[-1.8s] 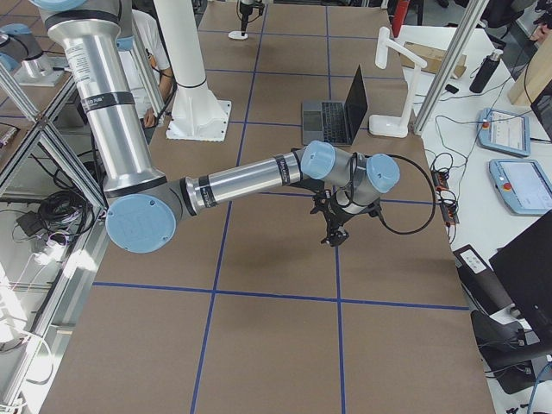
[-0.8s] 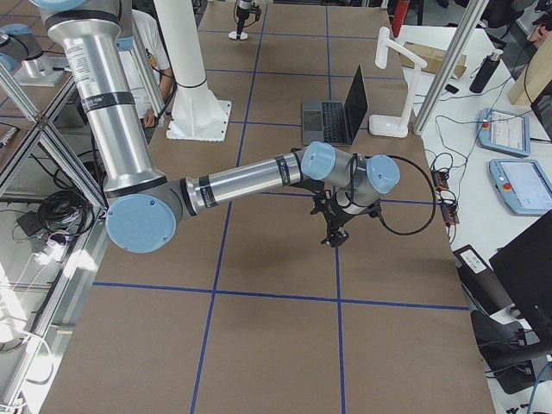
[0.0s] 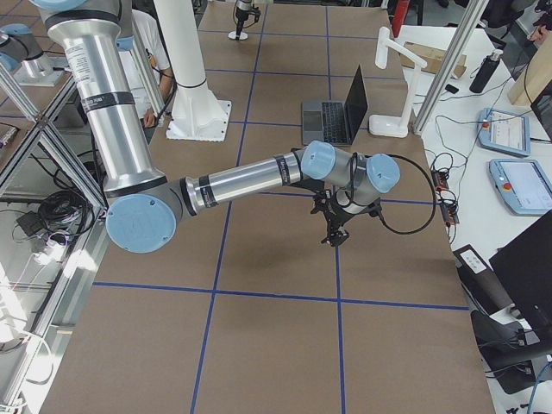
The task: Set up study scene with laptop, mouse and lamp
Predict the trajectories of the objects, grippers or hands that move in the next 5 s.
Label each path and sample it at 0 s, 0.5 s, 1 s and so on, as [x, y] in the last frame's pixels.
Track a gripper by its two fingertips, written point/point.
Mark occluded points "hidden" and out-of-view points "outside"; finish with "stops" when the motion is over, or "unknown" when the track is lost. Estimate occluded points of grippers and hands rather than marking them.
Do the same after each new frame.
white computer mouse: [238, 35] [237, 35] [239, 37] [241, 41] [252, 46] [266, 60] [278, 77] [290, 94] [301, 112] [312, 133] [314, 145]
robot's left gripper: [239, 35]/[237, 42] [238, 36]/[236, 41] [238, 36]/[236, 40] [241, 42]/[240, 46] [252, 48]/[250, 51] [267, 61]/[264, 64] [281, 77]/[278, 81] [291, 92]/[288, 97] [303, 112]/[301, 119] [314, 132]/[313, 141] [316, 145]/[315, 155]

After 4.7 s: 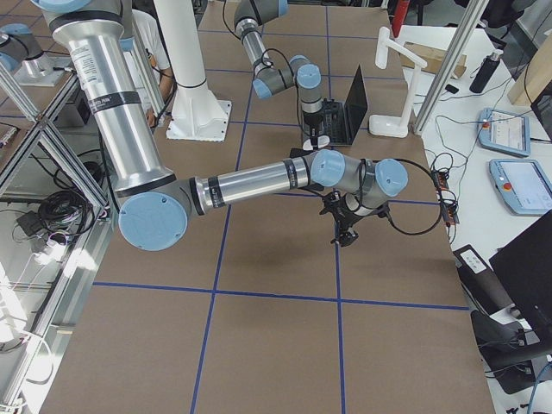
white computer mouse: [317, 142] [313, 148] [309, 154] [308, 157] stops
robot's left gripper: [316, 140]/[315, 150] [314, 147]/[313, 157] [307, 153]/[307, 162] [306, 154]/[306, 164] [306, 153]/[306, 165] [309, 147]/[310, 161] [313, 112]/[312, 125] [314, 68]/[310, 77] [321, 32]/[316, 41] [316, 5]/[311, 13] outside/[313, 6]
robot's right gripper: [322, 215]/[333, 241] [324, 214]/[334, 240] [324, 215]/[334, 241] [324, 215]/[334, 241] [325, 215]/[335, 241] [327, 213]/[337, 239] [332, 213]/[343, 239] [339, 212]/[351, 237] [344, 214]/[357, 239] [344, 218]/[357, 243] [331, 225]/[344, 250]

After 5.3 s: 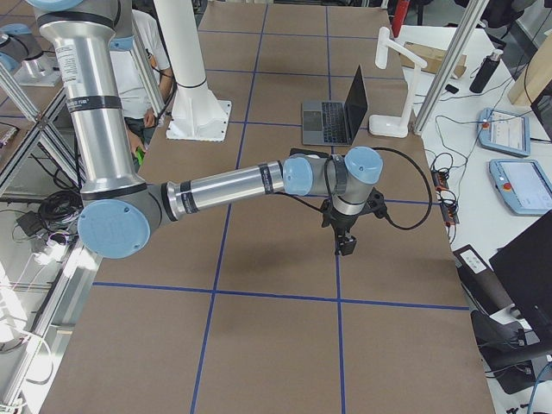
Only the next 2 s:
robot's right gripper: [325, 227]/[338, 253] [316, 231]/[326, 257] [309, 225]/[320, 251] [304, 228]/[316, 254] [303, 230]/[315, 256]

